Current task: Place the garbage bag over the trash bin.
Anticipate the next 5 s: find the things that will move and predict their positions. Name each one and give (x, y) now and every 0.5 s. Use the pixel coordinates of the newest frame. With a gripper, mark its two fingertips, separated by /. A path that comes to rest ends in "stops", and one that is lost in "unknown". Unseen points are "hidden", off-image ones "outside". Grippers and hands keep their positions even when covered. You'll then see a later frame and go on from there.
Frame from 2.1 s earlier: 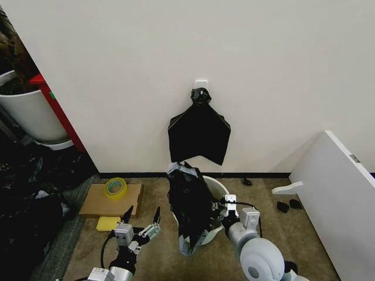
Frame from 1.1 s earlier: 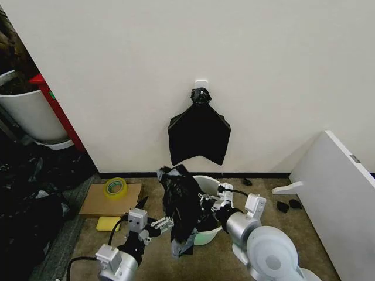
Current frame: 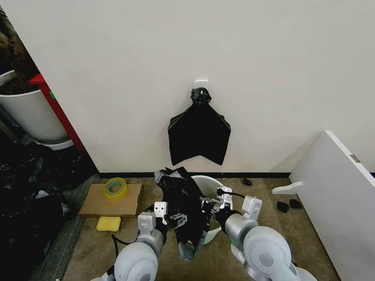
black garbage bag: (185, 210) (185, 210) (185, 210) (185, 209) (183, 208) (183, 202) (183, 196) (186, 197) (185, 198) (187, 198) (194, 198)
white round trash bin: (201, 211) (201, 211) (201, 211) (200, 211) (198, 211) (194, 203) (190, 196) (182, 193) (183, 193) (186, 194) (194, 195)
robot's left gripper: (162, 209)/(185, 210) (168, 204)/(190, 203) (169, 202)/(190, 203) (170, 205)/(189, 203) (173, 208)/(181, 208) (175, 207)/(175, 207) (162, 194)/(162, 194) (155, 194)/(155, 194) (156, 193)/(156, 193) (159, 192)/(159, 192) (167, 191)/(167, 191)
robot's right gripper: (198, 195)/(198, 195) (198, 195)/(198, 195) (199, 195)/(199, 195) (199, 195)/(199, 195) (200, 194)/(200, 194) (201, 194)/(201, 194) (213, 189)/(213, 189) (223, 191)/(223, 191) (219, 187)/(214, 189) (215, 179)/(200, 195) (206, 179)/(194, 198)

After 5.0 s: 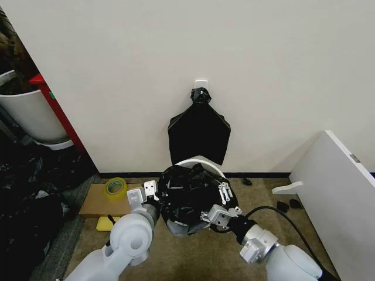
white round trash bin: (194, 195) (196, 197) (197, 200) (196, 203) (195, 205) (194, 204) (194, 203) (194, 203) (194, 203) (194, 201) (193, 199)
robot's left gripper: (167, 191)/(167, 191) (170, 192)/(170, 192) (169, 192)/(169, 192) (169, 187)/(170, 187) (169, 181)/(169, 181) (167, 182)/(167, 182) (163, 187)/(163, 187) (165, 193)/(166, 193) (166, 192)/(166, 192) (165, 191)/(166, 191) (163, 191)/(164, 191)
robot's right gripper: (206, 179)/(194, 198) (201, 188)/(198, 192) (203, 188)/(203, 188) (214, 164)/(214, 164) (226, 169)/(226, 169) (228, 177)/(225, 177) (239, 169)/(225, 171) (223, 215)/(202, 222) (208, 218)/(194, 221) (201, 220)/(199, 220) (212, 229)/(212, 229)

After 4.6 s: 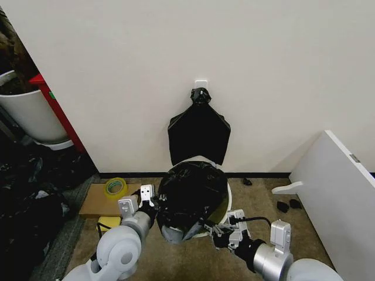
white round trash bin: (195, 201) (193, 199) (191, 197) (190, 194) (187, 193) (188, 193) (190, 193) stops
robot's left gripper: (166, 191)/(166, 191) (163, 191)/(163, 191) (162, 190)/(162, 189) (161, 191)/(162, 191) (156, 189)/(156, 188) (160, 186)/(160, 186) stops
robot's right gripper: (200, 220)/(200, 220) (214, 231)/(214, 231) (217, 237)/(217, 237) (222, 232)/(221, 233) (243, 223)/(228, 229) (231, 186)/(207, 197) (216, 189)/(205, 194) (219, 191)/(219, 191) (220, 189)/(218, 190) (229, 184)/(215, 193) (224, 188)/(223, 189)

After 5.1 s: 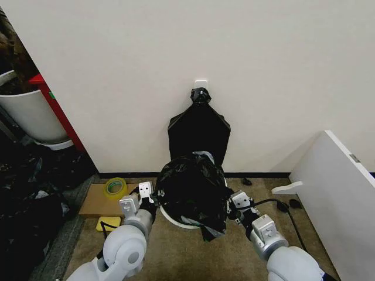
black garbage bag: (194, 193) (195, 191) (193, 189) (191, 188) (189, 187) (193, 184) (195, 182) (195, 183) (199, 186) (202, 187) (197, 182)
white round trash bin: (192, 193) (193, 191) (192, 188) (189, 187) (188, 186) (191, 182) (193, 180) (194, 180) (199, 185) (202, 187) (197, 181)
robot's left gripper: (163, 186)/(163, 186) (162, 186)/(162, 185) (164, 179)/(165, 179) (159, 185)/(159, 185) (161, 184)/(161, 184) (164, 177)/(164, 177) (166, 178)/(166, 178) (167, 178)/(167, 178) (171, 179)/(171, 179) (175, 185)/(175, 185) (170, 181)/(170, 181)
robot's right gripper: (224, 188)/(224, 188) (232, 185)/(232, 185) (222, 195)/(222, 195) (234, 187)/(222, 191) (225, 202)/(202, 217) (212, 202)/(199, 211) (202, 214)/(202, 215) (194, 225)/(194, 225) (176, 234)/(176, 234) (194, 227)/(194, 227) (196, 230)/(191, 236)

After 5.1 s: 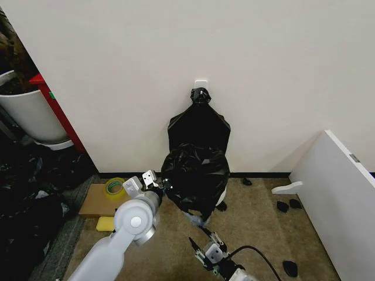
black garbage bag: (196, 181) (197, 185) (199, 189) (213, 196) (216, 200) (217, 202) (220, 205) (224, 210) (225, 213) stops
white round trash bin: (196, 180) (197, 184) (199, 188) (213, 196) (216, 200) (217, 201) (220, 204) (224, 209) (225, 212) stops
robot's left gripper: (170, 179)/(170, 179) (166, 176)/(167, 176) (170, 181)/(170, 181) (186, 184)/(186, 184) (188, 187)/(188, 187) (188, 188)/(188, 188) (192, 190)/(193, 190) (195, 191)/(195, 191) (196, 194)/(196, 194) (190, 190)/(190, 190) (194, 194)/(194, 194)
robot's right gripper: (199, 229)/(190, 240) (209, 213)/(188, 232) (212, 203)/(196, 207) (218, 194)/(216, 194) (224, 188)/(224, 188) (229, 192)/(229, 192) (217, 192)/(217, 192) (227, 193)/(227, 193) (223, 194)/(223, 194) (221, 197)/(220, 198) (210, 201)/(210, 201)

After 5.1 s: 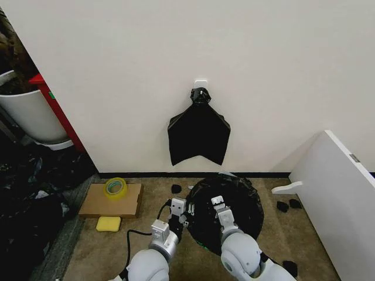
black garbage bag: (224, 214) (226, 215) (228, 216) (229, 218) (229, 218) (219, 208) (207, 198) (202, 197) stops
white round trash bin: (224, 212) (226, 214) (228, 215) (228, 217) (228, 217) (218, 208) (207, 197) (202, 195) (203, 196) (202, 199) (202, 200)
robot's left gripper: (194, 194)/(195, 194) (198, 195)/(198, 195) (198, 194)/(198, 194) (198, 196)/(199, 196) (198, 196)/(199, 196) (195, 194)/(195, 194) (178, 187)/(178, 187) (178, 192)/(178, 192) (180, 192)/(180, 192) (175, 195)/(178, 194) (163, 188)/(177, 184)
robot's right gripper: (214, 200)/(214, 200) (209, 198)/(209, 198) (214, 201)/(213, 201) (214, 202)/(214, 202) (215, 201)/(215, 201) (213, 203)/(213, 203) (211, 189)/(202, 194) (238, 177)/(213, 182) (245, 179)/(218, 182) (244, 182)/(217, 185) (242, 183)/(215, 185)

